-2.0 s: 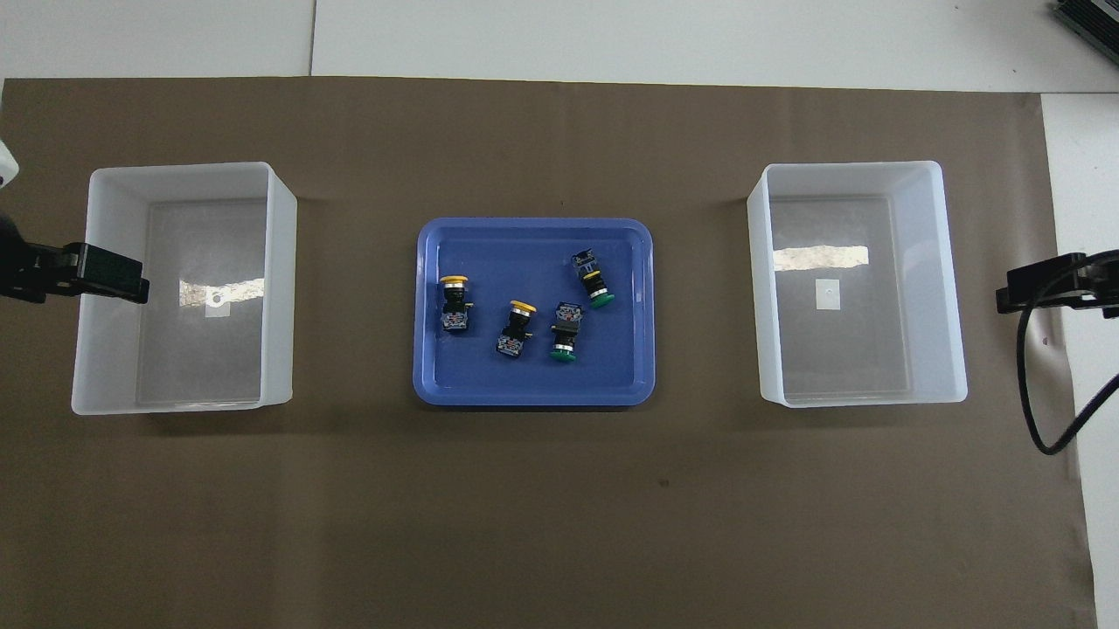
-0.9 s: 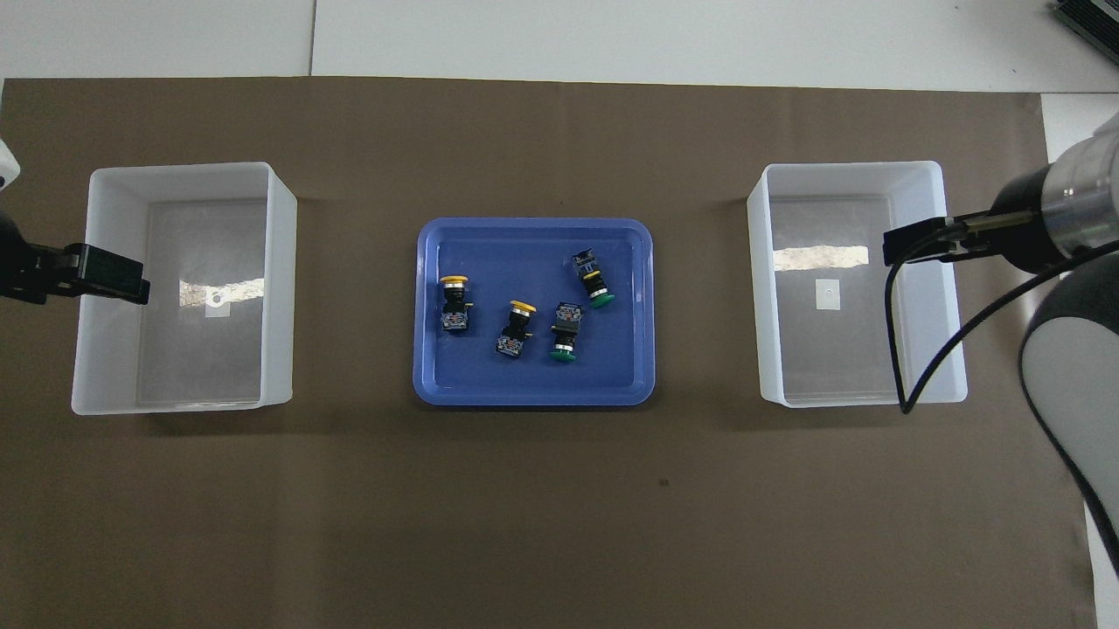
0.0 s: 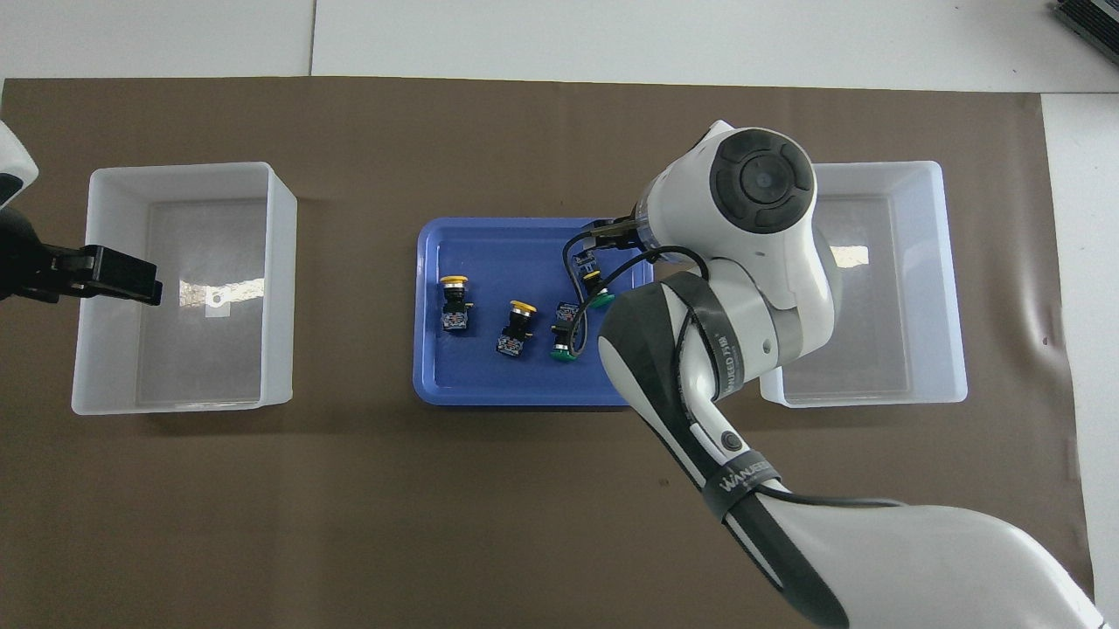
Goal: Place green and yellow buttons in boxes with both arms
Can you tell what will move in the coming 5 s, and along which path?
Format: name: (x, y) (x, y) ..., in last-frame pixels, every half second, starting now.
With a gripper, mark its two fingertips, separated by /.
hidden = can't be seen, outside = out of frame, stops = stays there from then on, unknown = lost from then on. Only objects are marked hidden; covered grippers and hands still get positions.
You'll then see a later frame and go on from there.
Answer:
yellow button: (455, 302) (455, 302) (455, 302) (455, 302) (455, 302) (455, 302) hidden hidden hidden hidden (245, 227)
green button: (593, 278) (593, 278) hidden hidden hidden (692, 231) (852, 205) (859, 223) (840, 238) (834, 243) hidden
robot's left gripper: (150, 292)/(53, 290) (235, 292)/(147, 284) (325, 288)/(246, 285) (419, 284)/(348, 288) (427, 285)/(359, 289) (472, 309)/(410, 317) (479, 309)/(426, 322) (482, 306)/(434, 319) (473, 306)/(446, 313) (470, 281)/(444, 288) (316, 254)/(285, 257)
robot's right gripper: (673, 230)/(604, 239) (629, 244)/(567, 258) (627, 260)/(569, 276) (615, 270)/(581, 279) (608, 274)/(588, 279) (700, 232)/(677, 236) (866, 213)/(842, 217) (859, 236)/(839, 238) (862, 237)/(816, 240) (885, 222)/(819, 223) (776, 247)/(708, 238)

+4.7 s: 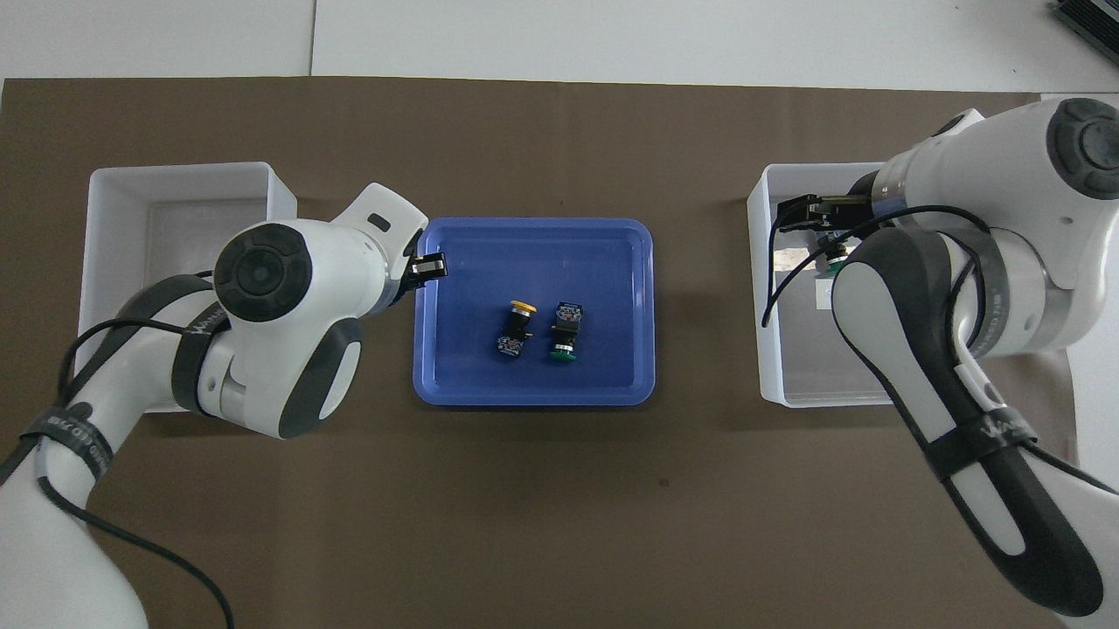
yellow button: hidden (244, 227) (223, 222) (218, 221) (233, 227) (233, 227) hidden (233, 227) stops
green button: (566, 332) (566, 332) (566, 332) (566, 332) hidden hidden (692, 257) (802, 246) (840, 275) (841, 316) (834, 320)
robot's left gripper: (420, 269)/(392, 274) (254, 242)/(223, 242) (209, 233)/(179, 231) (235, 233)/(207, 231) (249, 227)/(189, 223) (225, 216)/(154, 210) (287, 242)/(214, 227) (456, 300)/(390, 276) (522, 328)/(461, 309) (539, 341)/(496, 329) (513, 322)/(487, 316)
robot's right gripper: (852, 227)/(784, 223) (717, 260)/(650, 247) (624, 289)/(561, 279) (606, 308)/(545, 305) (600, 326)/(540, 325) (586, 326)/(557, 325) (647, 276)/(616, 273) (832, 228)/(799, 229) (850, 286)/(820, 289) (855, 306)/(826, 310) (871, 299)/(817, 306)

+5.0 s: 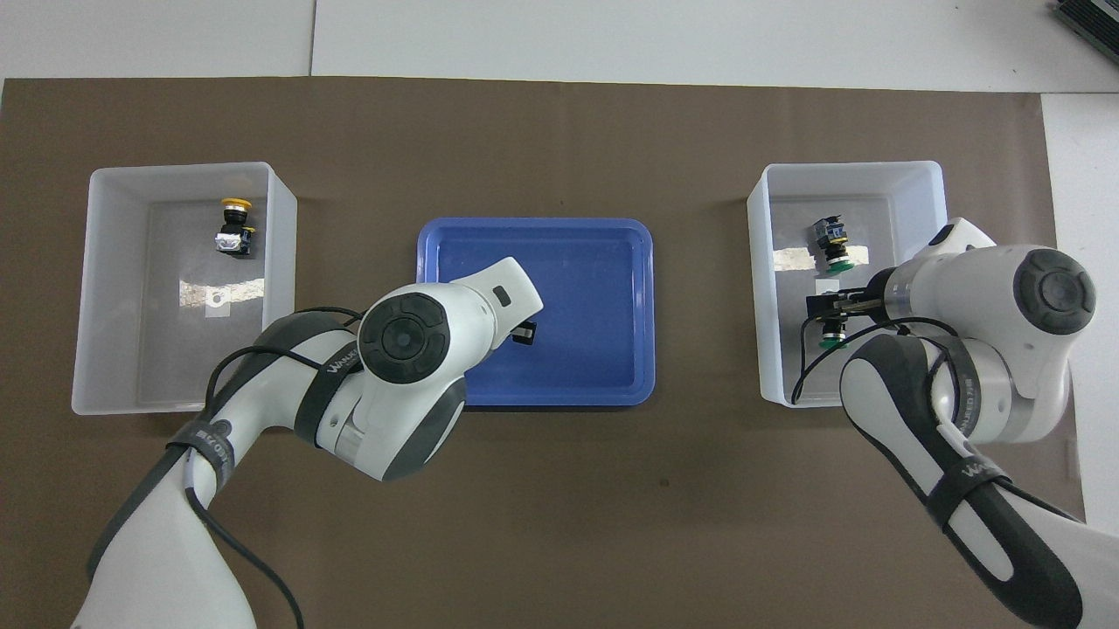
yellow button: hidden (288, 241) (189, 229) (184, 220) (193, 215) (199, 221) stops
robot's left gripper: (508, 319)/(482, 313) (329, 260)/(299, 259) (203, 238)/(171, 240) (195, 225)/(167, 228) (205, 219)/(177, 221) (212, 220)/(175, 221) (220, 219)/(160, 221) (198, 246)/(125, 246) (229, 291)/(145, 285) (151, 277)/(53, 271) (130, 284)/(30, 277)
robot's right gripper: (874, 296)/(816, 303) (928, 271)/(855, 270) (1004, 287)/(919, 282) (1086, 309)/(998, 303) outside/(1032, 296) outside/(1022, 300) (1104, 298)/(1005, 300) stops

